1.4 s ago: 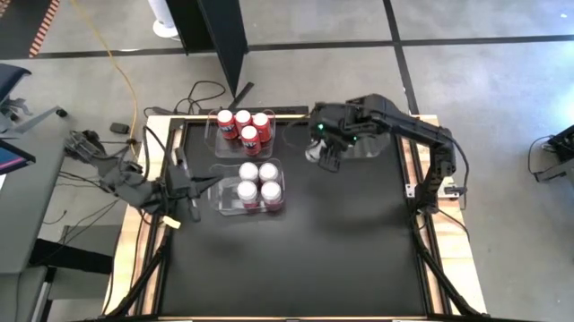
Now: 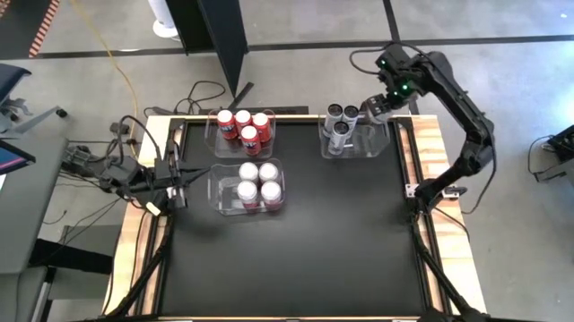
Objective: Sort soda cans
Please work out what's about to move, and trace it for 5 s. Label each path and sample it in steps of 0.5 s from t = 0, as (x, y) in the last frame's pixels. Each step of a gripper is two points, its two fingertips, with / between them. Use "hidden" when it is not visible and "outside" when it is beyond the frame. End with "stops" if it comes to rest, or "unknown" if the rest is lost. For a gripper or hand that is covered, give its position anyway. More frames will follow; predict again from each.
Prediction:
slim silver can: (377, 110) (371, 114) (366, 117) (361, 121) stops
robot's left gripper: (211, 169)/(211, 169) (210, 168)/(210, 168) (211, 170)/(211, 170) (211, 170)/(211, 170) (212, 170)/(212, 170) (212, 170)/(212, 170) (212, 170)/(212, 170) (212, 170)/(212, 170) (212, 171)/(212, 171) (213, 177)/(213, 177) (210, 184)/(210, 184)
robot's right gripper: (378, 108)/(393, 102) (371, 118)/(384, 110) (360, 115)/(373, 108) (355, 118)/(368, 112) (354, 120)/(368, 113) (356, 119)/(370, 112) (355, 119)/(370, 112) (353, 120)/(370, 111) (358, 114)/(375, 106) (352, 112)/(369, 101) (331, 120)/(345, 104)

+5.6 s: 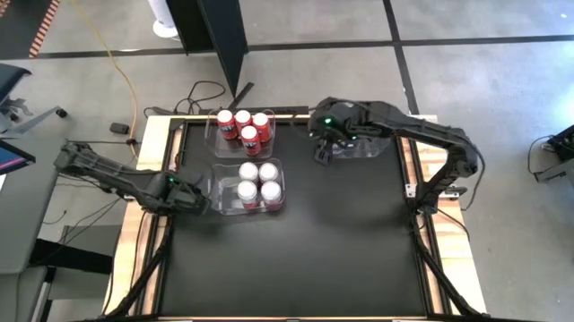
clear plastic bin of pink cans: (247, 188) (244, 188) (241, 188) (238, 189) (238, 189) (238, 189) (246, 187) (266, 181) (281, 178) (296, 174) (299, 174)
pink and white can: (248, 195) (245, 195) (242, 196) (239, 196) (237, 196) (238, 196) (246, 194) (267, 187) (282, 185) (297, 182) (300, 182)
pink and white can: (272, 196) (269, 197) (265, 197) (262, 197) (260, 197) (261, 197) (269, 194) (290, 188) (304, 186) (318, 183) (321, 182)
pink and white can: (249, 176) (246, 177) (244, 177) (241, 177) (239, 177) (239, 177) (247, 175) (268, 168) (282, 165) (297, 162) (300, 162)
pink and white can: (269, 177) (266, 178) (263, 178) (260, 179) (257, 178) (258, 178) (265, 175) (287, 169) (302, 166) (317, 163) (320, 163)
robot's left gripper: (200, 190)/(200, 190) (204, 183)/(204, 183) (207, 176)/(207, 176) (208, 179)/(208, 179) (198, 191)/(198, 191) (185, 193)/(185, 193) (205, 198)/(205, 198) (234, 183)/(234, 183) (258, 176)/(258, 176) (262, 168)/(262, 168) (238, 160)/(240, 164)
robot's right gripper: (309, 145)/(316, 126) (303, 167)/(306, 159) (288, 182)/(288, 182) (271, 187)/(271, 187) (276, 186)/(276, 185) (277, 180)/(277, 180) (279, 183)/(279, 183) (292, 177)/(292, 177) (299, 175)/(299, 175) stops

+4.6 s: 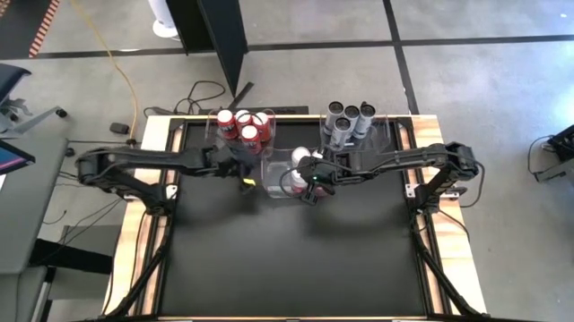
clear plastic bin of red cans: (240, 135) (240, 135) (240, 135) (236, 136) (225, 139) (213, 141) stops
red soda can: (228, 125) (228, 125) (228, 125) (223, 127) (210, 133) (197, 139) stops
red soda can: (245, 124) (245, 124) (245, 124) (240, 126) (227, 128) (213, 131) stops
red soda can: (262, 127) (262, 127) (262, 127) (257, 127) (244, 127) (231, 127) stops
red soda can: (251, 140) (251, 140) (251, 140) (247, 141) (238, 142) (228, 143) stops
robot's left gripper: (257, 166)/(257, 166) (237, 154)/(239, 161) (238, 149)/(239, 159) (233, 158)/(233, 161) (224, 165)/(224, 165) (214, 167)/(214, 168) (216, 162)/(219, 172) (220, 151)/(225, 162) (228, 158)/(231, 170) (233, 167)/(236, 180) (233, 169)/(236, 181)
robot's right gripper: (302, 175)/(302, 175) (300, 173)/(300, 173) (299, 173)/(299, 173) (299, 173)/(299, 173) (297, 172)/(297, 172) (297, 172)/(297, 172) (297, 172)/(297, 172) (297, 172)/(297, 172) (297, 207)/(297, 207) (309, 210)/(309, 210) (293, 188)/(293, 188)

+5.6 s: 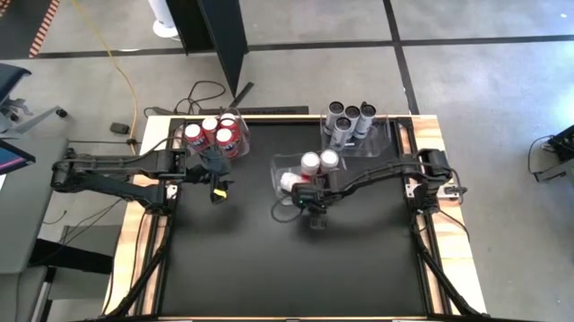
robot's left gripper: (233, 169)/(236, 181) (244, 174)/(246, 186) stops
robot's right gripper: (311, 208)/(311, 208) (297, 206)/(297, 205) (286, 188)/(286, 175) (289, 191)/(290, 175) (291, 193)/(292, 178) (292, 193)/(293, 181) (288, 190)/(288, 182) (292, 199)/(290, 183) (298, 202)/(295, 184) (297, 199)/(295, 187) (291, 194)/(289, 181)

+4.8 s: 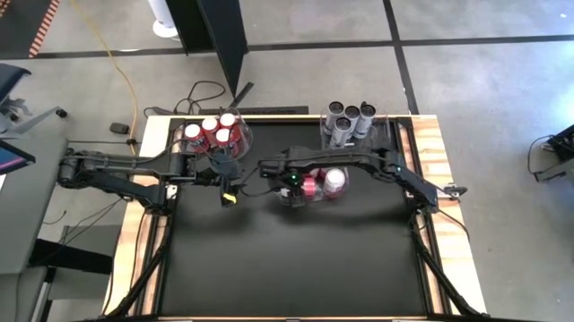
pink and white can: (299, 186) (295, 182) (295, 179) (294, 177) hidden (292, 177) (290, 178) (289, 179) (288, 178) stops
robot's left gripper: (246, 172)/(248, 185) (247, 172)/(248, 185) (247, 171)/(249, 184) (256, 167)/(257, 181) (268, 168)/(266, 185) (281, 169)/(276, 192) (274, 162)/(270, 185) (277, 169)/(271, 193) (286, 169)/(281, 192) (284, 170)/(280, 189) (280, 169)/(276, 188)
robot's right gripper: (294, 197)/(292, 185) (289, 191)/(288, 178) (287, 180)/(289, 166) (284, 176)/(287, 162) (285, 187)/(287, 172) (285, 190)/(287, 174) (284, 190)/(286, 174) (283, 190)/(285, 175) (280, 190)/(281, 174) (281, 191)/(283, 172) (291, 190)/(295, 166)

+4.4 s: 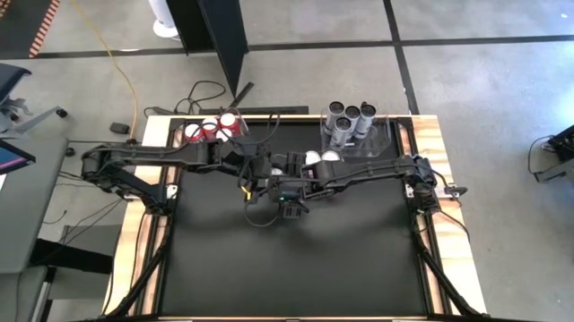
pink and white can: (288, 177) (289, 174) (289, 171) (289, 166) (289, 163) (289, 165) (290, 164) (293, 160) (294, 157) stops
robot's left gripper: (285, 171)/(281, 190) (279, 171)/(275, 189) (281, 162)/(277, 181) (285, 147)/(281, 165) (287, 147)/(285, 163) (287, 146)/(285, 163) (287, 148)/(285, 164) (293, 144)/(290, 160) (296, 138)/(292, 158) (292, 133)/(289, 154) (299, 132)/(297, 145)
robot's right gripper: (280, 190)/(282, 174) (289, 190)/(294, 166) (305, 189)/(309, 164) (323, 184)/(331, 156) (335, 192)/(341, 163) (338, 199)/(343, 170) (340, 212)/(345, 182) (343, 224)/(347, 194) (342, 225)/(345, 195) (342, 225)/(346, 195) (341, 225)/(348, 200)

